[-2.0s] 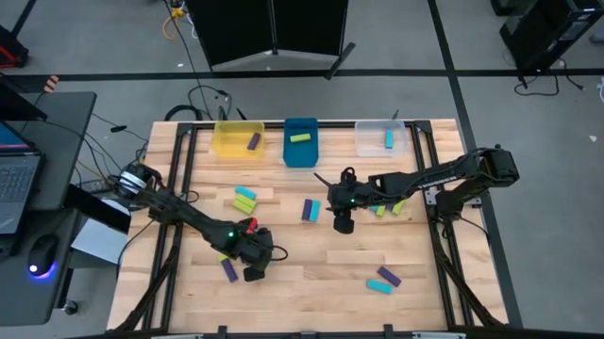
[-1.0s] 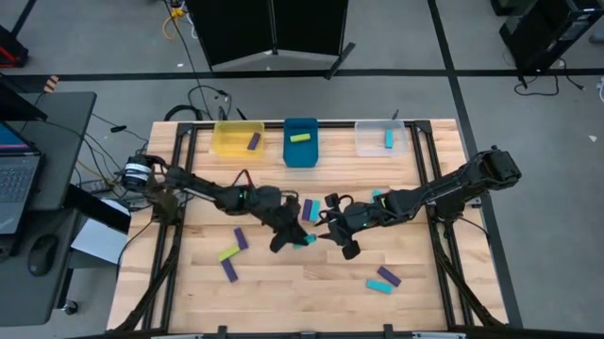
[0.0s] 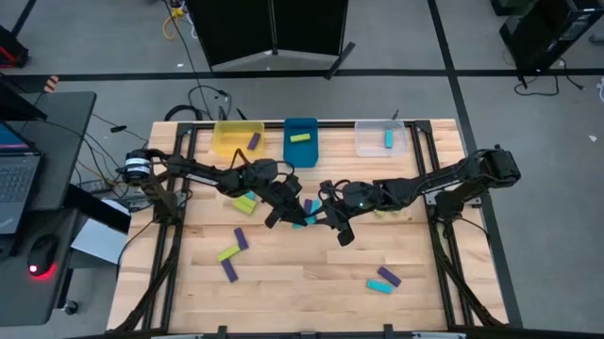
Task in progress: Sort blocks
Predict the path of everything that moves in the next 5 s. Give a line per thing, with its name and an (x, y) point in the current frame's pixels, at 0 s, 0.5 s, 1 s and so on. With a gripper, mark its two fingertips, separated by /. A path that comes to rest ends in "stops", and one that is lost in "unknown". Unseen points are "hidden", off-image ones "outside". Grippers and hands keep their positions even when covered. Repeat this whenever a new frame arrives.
cyan block: (304, 222) (315, 191) hidden hidden hidden hidden hidden (372, 138) stops
robot's left gripper: (310, 218)/(308, 222) (315, 190)/(309, 203) (313, 161)/(310, 176) (313, 162)/(309, 177) (312, 159)/(309, 174) (310, 156)/(308, 170) (297, 180)/(297, 181) (298, 196)/(298, 197) stops
robot's right gripper: (311, 222)/(309, 218) (313, 198)/(312, 194) (352, 140)/(355, 137) (366, 139)/(369, 137) (367, 138)/(370, 136) (373, 132)/(380, 128) (363, 159)/(363, 159) (370, 201)/(370, 200) (382, 211)/(382, 210) (373, 217)/(373, 217) (395, 213)/(398, 211)

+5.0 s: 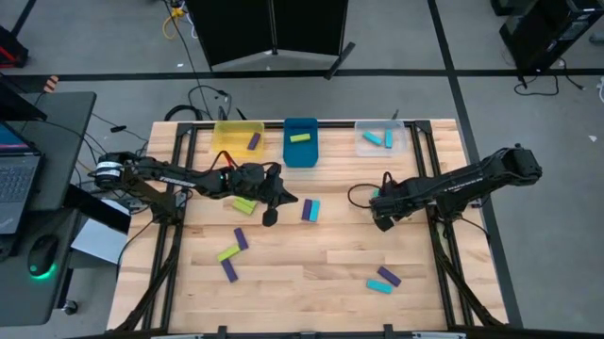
lime green block: hidden hidden hidden hidden hidden hidden (377, 213) (346, 176) (317, 142) (300, 138) hidden
robot's left gripper: (298, 200)/(298, 200) (298, 200)/(298, 200) (298, 200)/(298, 200) (298, 200)/(298, 200) (298, 200)/(298, 201) (298, 199)/(298, 200) (299, 194)/(299, 194) (298, 177)/(298, 178) (293, 166)/(294, 167) stops
robot's right gripper: (395, 213)/(398, 211) (396, 210)/(397, 210) (395, 224)/(395, 223) (387, 231)/(390, 229) (389, 231)/(400, 229) (390, 231)/(397, 229) (378, 228)/(383, 224) (348, 182)/(352, 176) (318, 144)/(320, 137) (309, 149)/(308, 143) (308, 153)/(307, 147)

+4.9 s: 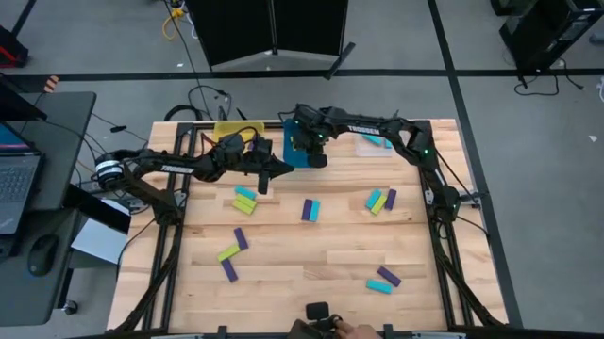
robot's left gripper: (294, 168)/(294, 169) (294, 168)/(294, 169) (293, 173)/(293, 174) (292, 171)/(292, 172) (289, 181)/(288, 181) (276, 200)/(276, 201) (252, 217)/(251, 219) (251, 221)/(246, 230) (248, 227)/(242, 235) stops
robot's right gripper: (308, 153)/(308, 147) (308, 154)/(307, 147) (308, 152)/(307, 144) (308, 153)/(308, 153) (303, 171)/(303, 171) (315, 189)/(316, 188) stops

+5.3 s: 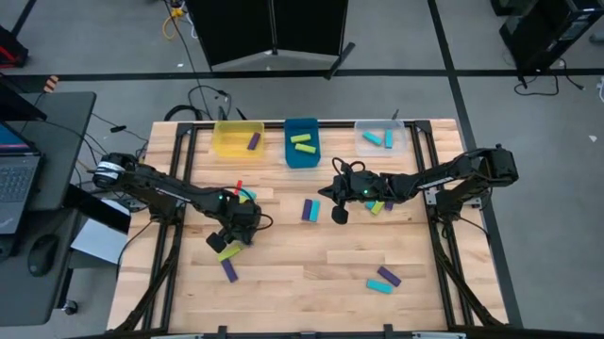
purple block: (243, 236) (247, 236) hidden hidden hidden hidden hidden (243, 140) hidden hidden (243, 140)
robot's left gripper: (245, 231)/(238, 238) (249, 231)/(242, 239) (249, 230)/(245, 235) (257, 193)/(256, 199) (241, 141)/(245, 144) (240, 136)/(244, 139) (242, 139)/(246, 140) (241, 134)/(251, 139) (255, 125)/(261, 134) (254, 180)/(253, 192) (247, 200)/(243, 212)

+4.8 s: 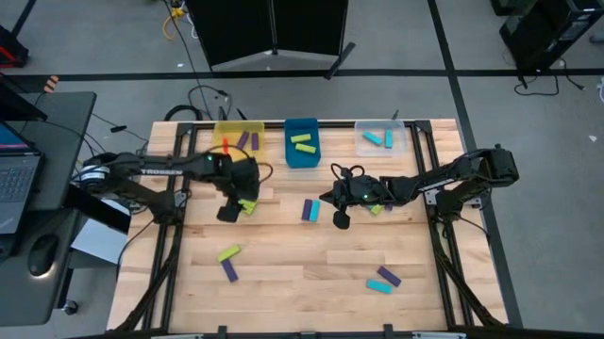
lime green block: (243, 207) (243, 207) (243, 207) (246, 206) hidden hidden hidden hidden hidden (300, 156) (300, 156)
robot's left gripper: (249, 198)/(245, 209) (244, 203)/(240, 215) (244, 204)/(240, 215) (245, 207)/(244, 213) (277, 163)/(277, 169) (300, 149)/(300, 154) (301, 152)/(302, 157) (300, 153)/(301, 158) (299, 152)/(300, 159) (301, 151)/(302, 158) (319, 145)/(319, 146)

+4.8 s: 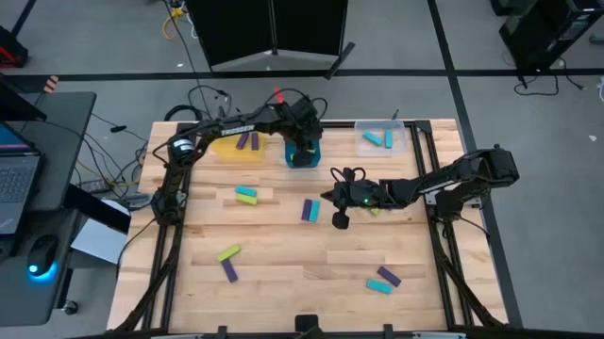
robot's left gripper: (313, 148)/(313, 148) (327, 139)/(327, 140) (336, 133)/(336, 133) (337, 135)/(337, 135) (305, 151)/(305, 151) (284, 178)/(284, 179) stops
robot's right gripper: (321, 196)/(321, 196) (323, 189)/(323, 188) (327, 191)/(328, 189) (327, 191)/(327, 190) (326, 193)/(327, 193) (323, 195)/(323, 195) (332, 194)/(333, 192) (375, 201)/(375, 201) (387, 205)/(388, 205) (384, 209)/(393, 207) (385, 208)/(395, 206)

